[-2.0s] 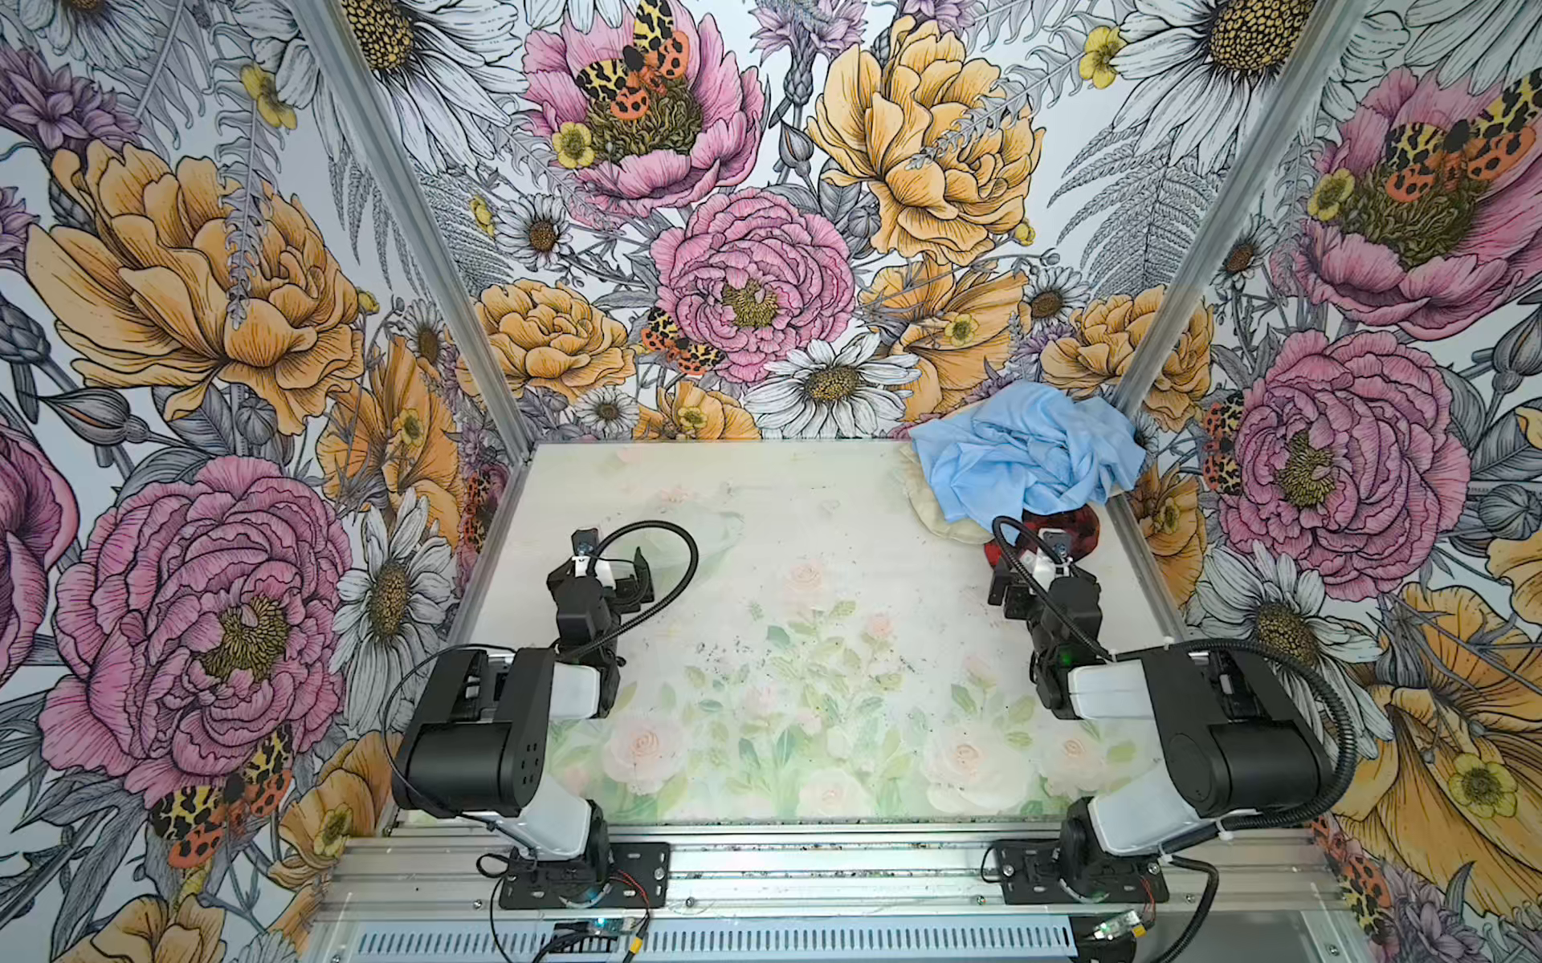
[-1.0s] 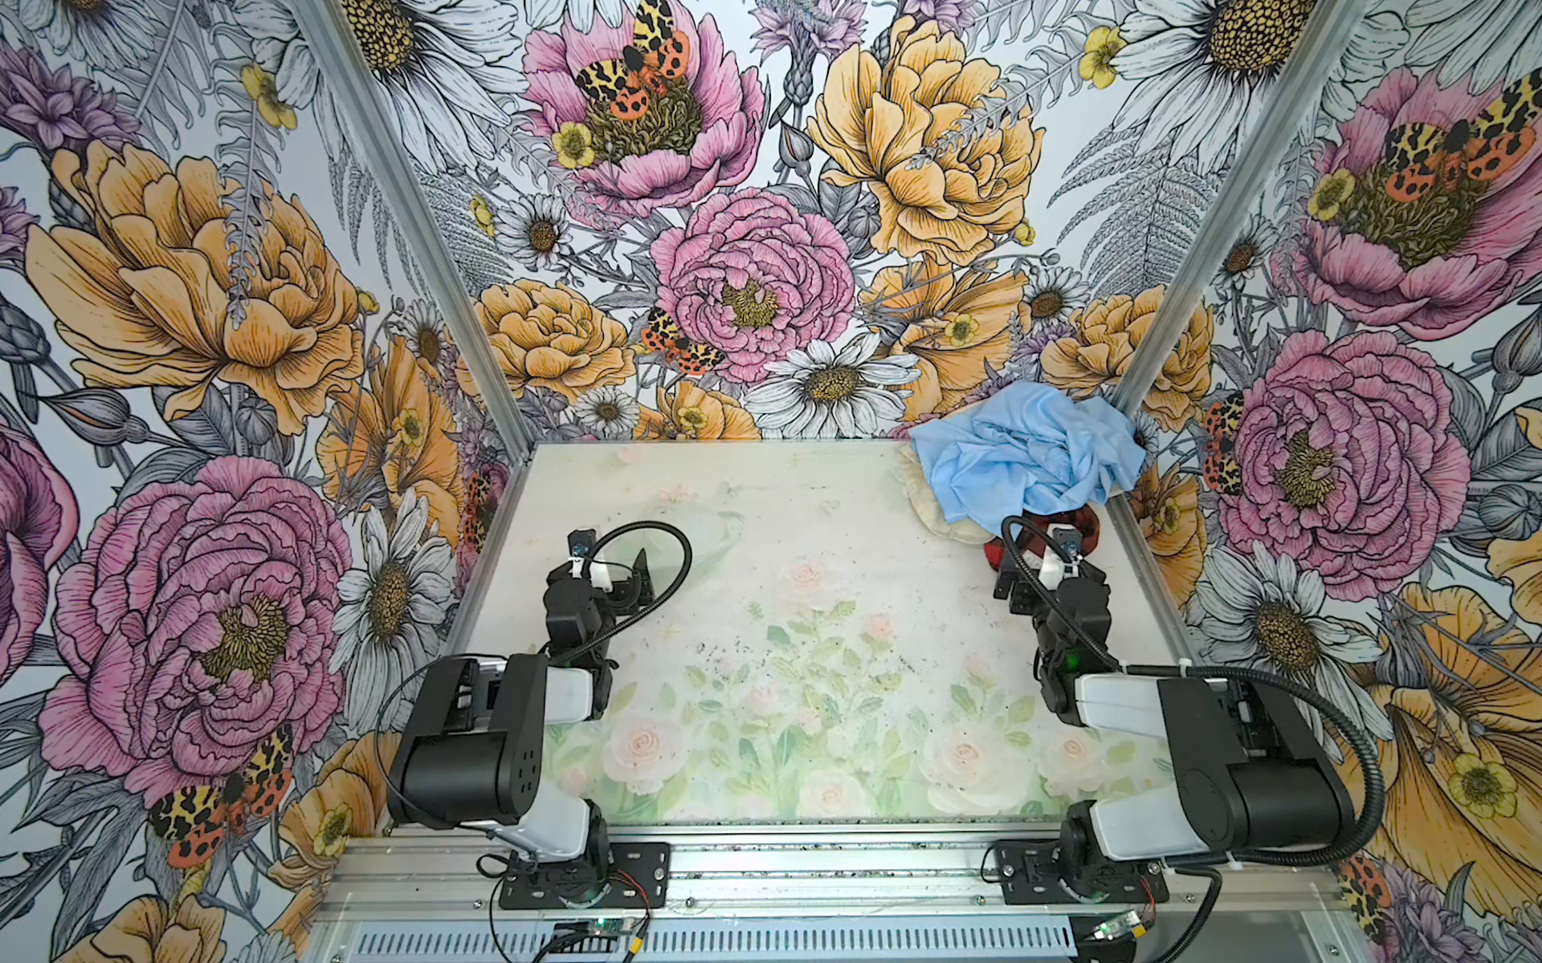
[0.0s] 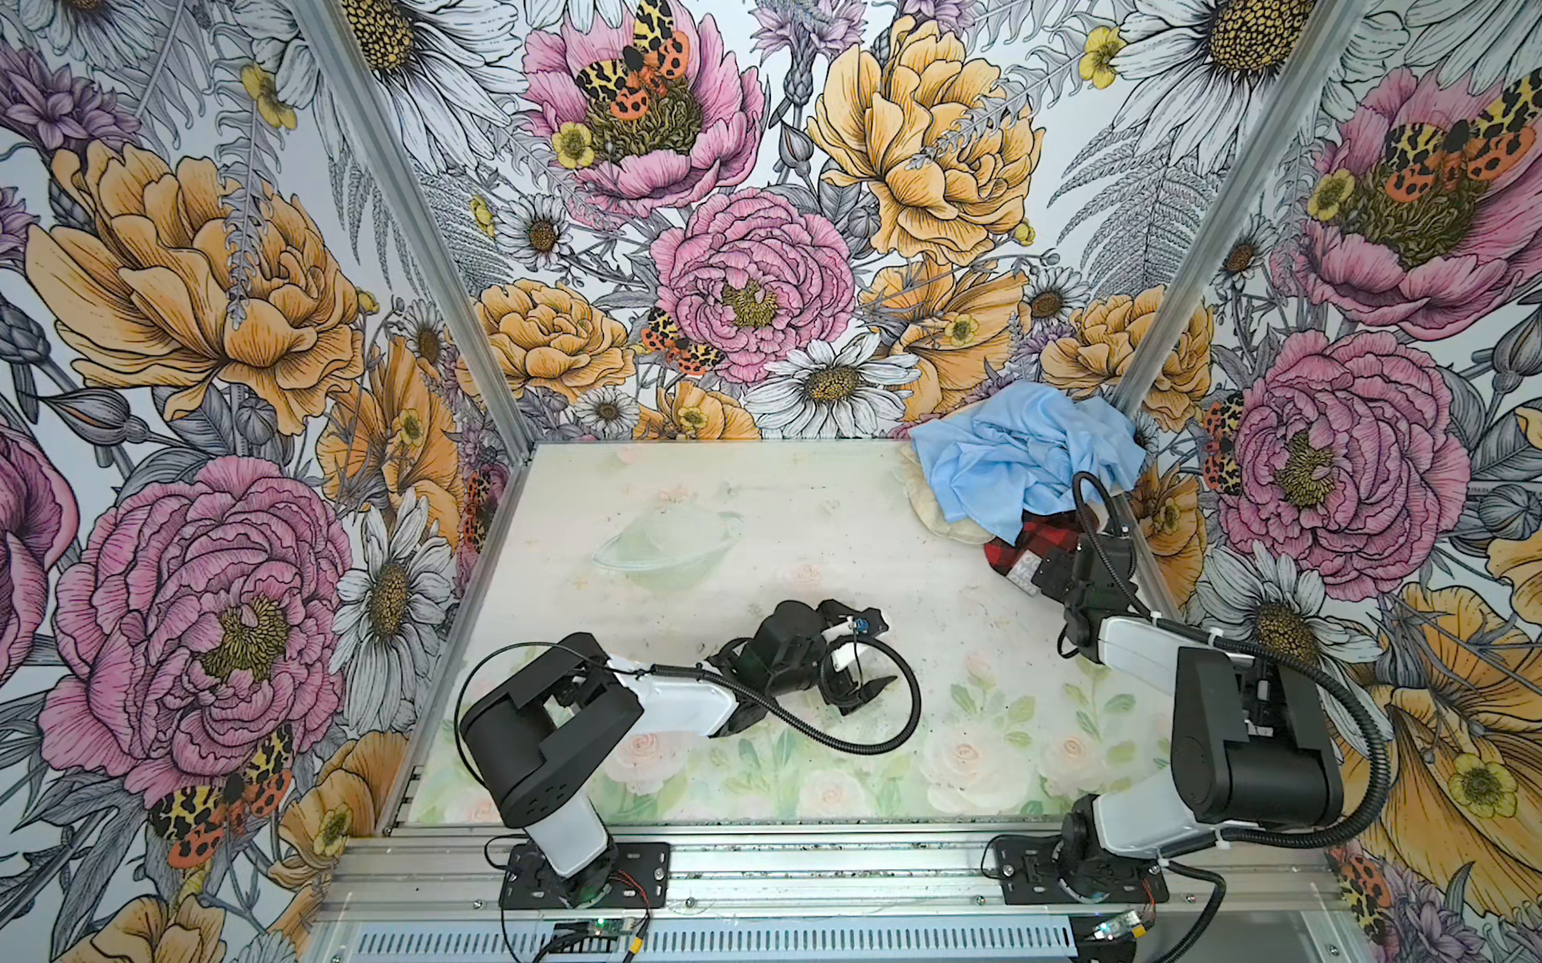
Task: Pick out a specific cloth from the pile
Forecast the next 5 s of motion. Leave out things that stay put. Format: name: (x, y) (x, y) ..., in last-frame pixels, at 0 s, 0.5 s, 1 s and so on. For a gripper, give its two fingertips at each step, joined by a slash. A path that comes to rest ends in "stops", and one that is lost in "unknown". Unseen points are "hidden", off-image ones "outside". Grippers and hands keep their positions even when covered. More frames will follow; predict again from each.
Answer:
red and black plaid shirt: (1043, 525) (1043, 525) (1043, 525) (1043, 525) (1043, 525) (1043, 510) (1062, 400) (837, 555) (806, 588) stops
left gripper: (863, 612)/(896, 677) (858, 602)/(891, 667) (853, 597)/(889, 660) (856, 602)/(891, 663) (858, 604)/(891, 669) (858, 602)/(891, 666) (824, 587)/(870, 643) (731, 557)/(791, 594) (722, 552)/(782, 580) (727, 581)/(785, 584) (742, 561)/(776, 563)
right gripper: (1043, 556)/(1096, 530) (1041, 554)/(1079, 527) (1046, 551)/(1082, 522) (1053, 548)/(1082, 523) (1051, 527)/(1070, 508) (1060, 472)/(1068, 462) (1041, 149)/(1055, 140) (804, 316)/(811, 306) (852, 475)/(854, 465) (881, 548)/(885, 538) (887, 583)/(913, 571)

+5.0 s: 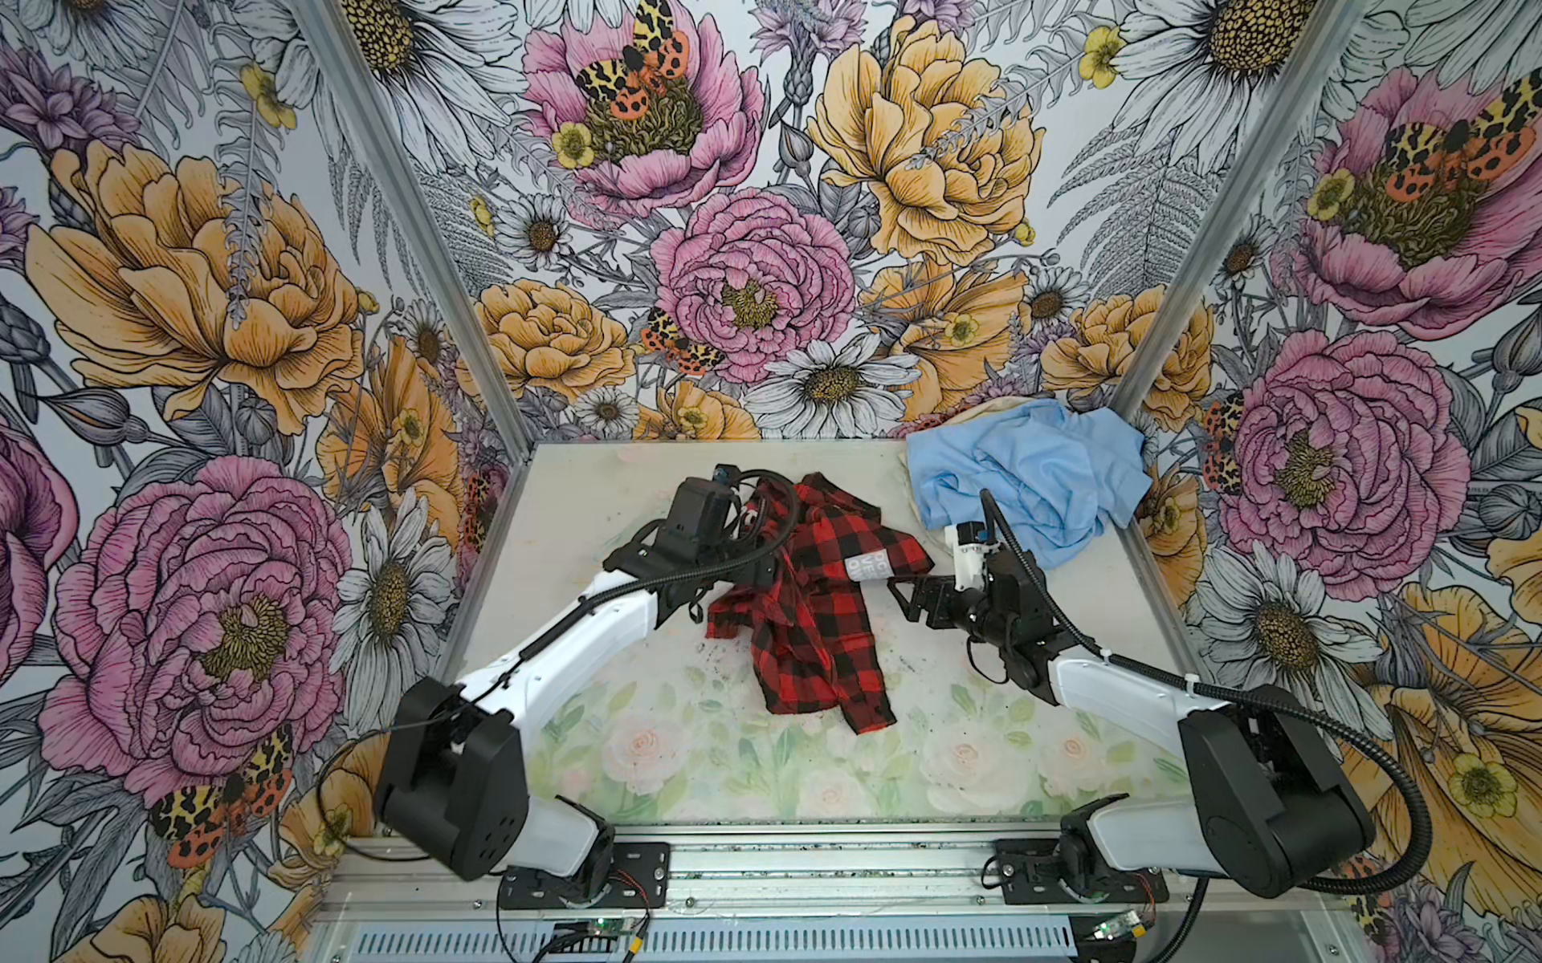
red and black plaid shirt: (812, 592) (829, 580) (793, 609) (798, 605) (796, 584) (769, 561) (594, 446) (646, 500) (656, 519) (665, 504) (633, 521)
left gripper: (742, 561)/(776, 563) (824, 527)/(841, 530) (785, 575)/(800, 578) (784, 611)/(798, 612) (775, 599)/(789, 600) (723, 563)/(737, 566) (621, 478)/(635, 481) (659, 519)/(674, 522) (642, 514)/(647, 524) (625, 502)/(627, 511) (600, 513)/(603, 522)

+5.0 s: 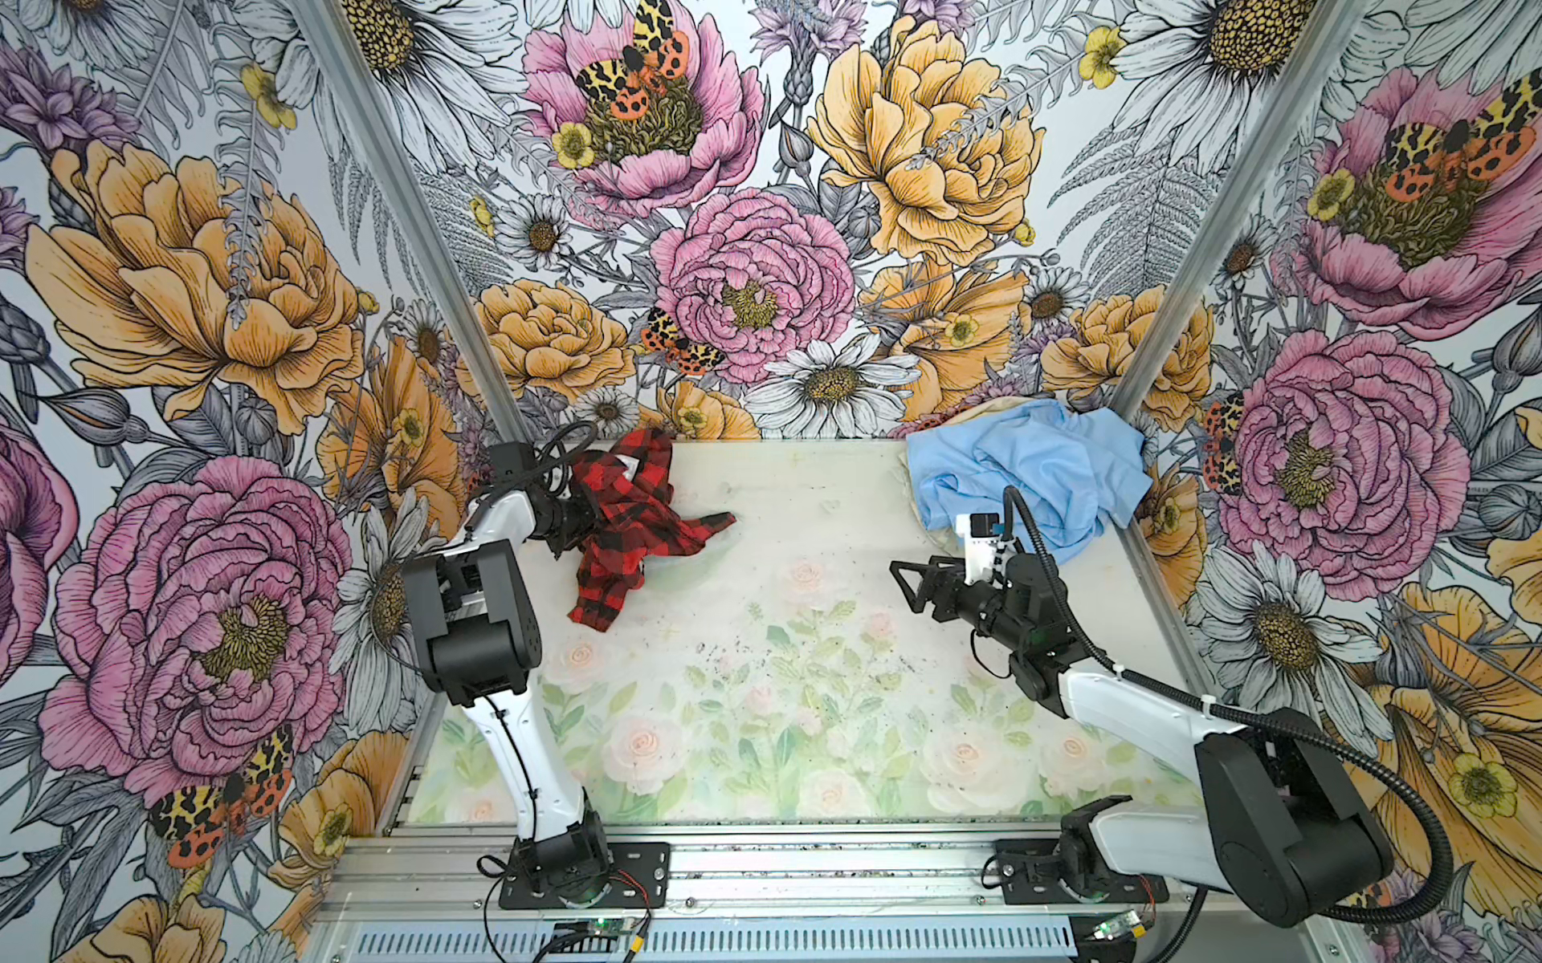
red and black plaid shirt: (634, 520) (632, 528) (631, 536) (633, 535) (627, 523) (594, 494) (585, 459) (641, 492) (643, 521) stops
left gripper: (600, 513)/(602, 522) (606, 513)/(614, 518) (656, 537)/(670, 535) (635, 544)/(650, 541) (618, 540)/(632, 537) (609, 498)/(623, 497) (633, 488)/(646, 489) (692, 535)/(705, 539) (646, 539)/(661, 537) (637, 537)/(660, 535) (620, 512)/(667, 507)

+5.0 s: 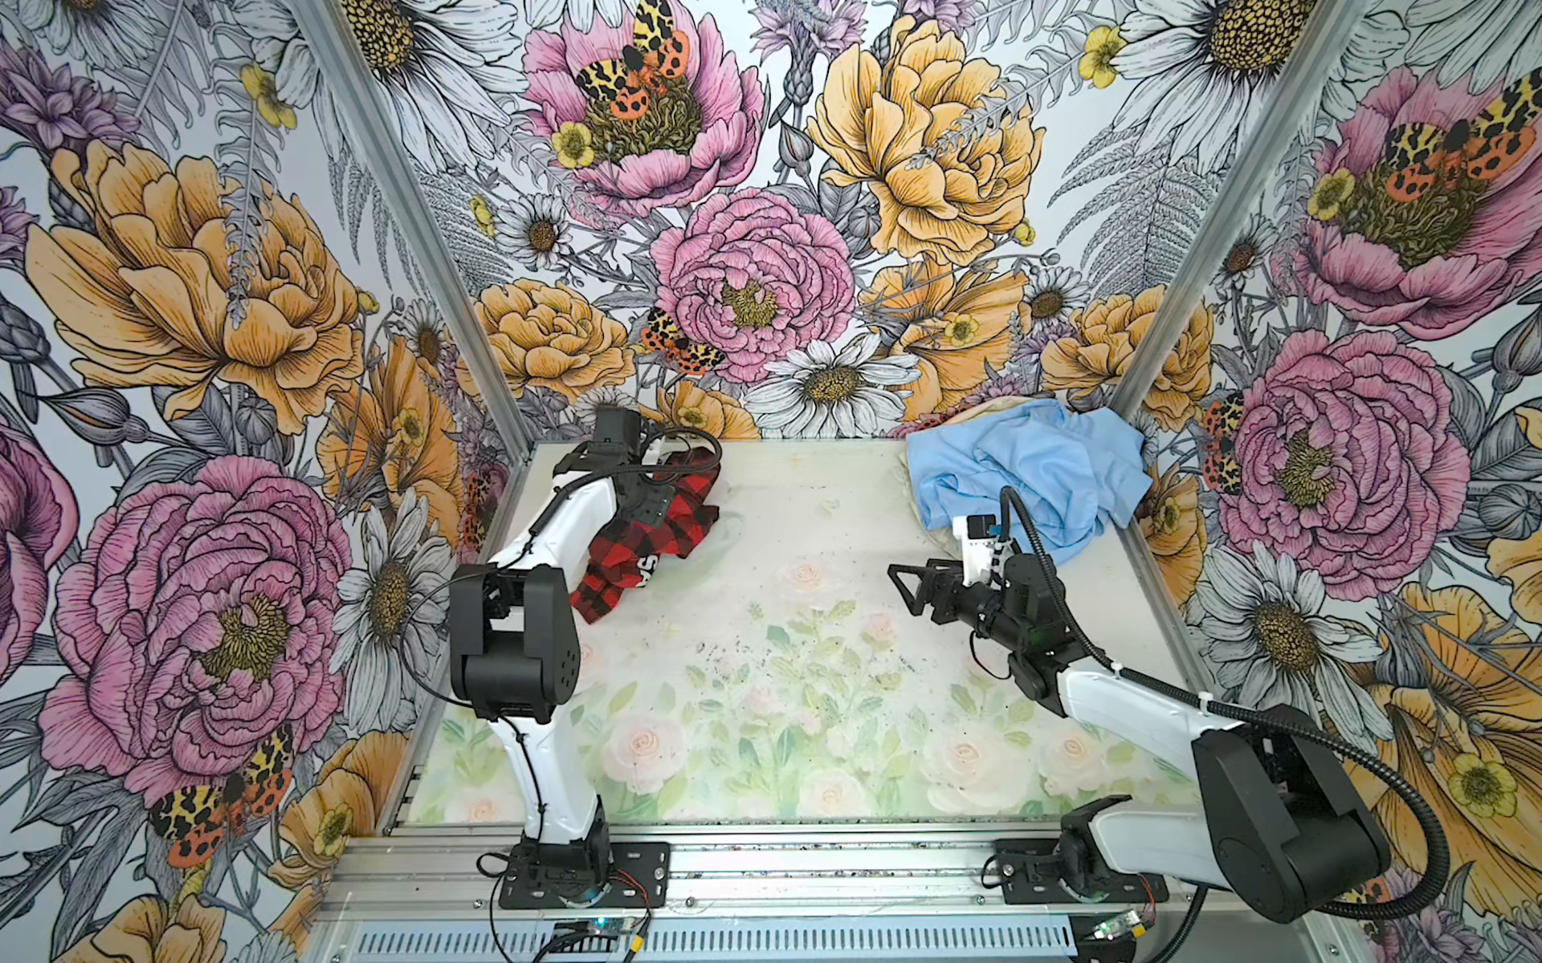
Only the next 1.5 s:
left gripper: (619, 510)/(667, 506) (590, 572)/(652, 567) (567, 585)/(639, 577) (559, 567)/(635, 556)
right gripper: (887, 568)/(918, 559) (971, 568)/(1013, 584) (1004, 568)/(1059, 579) (1013, 567)/(1078, 562)

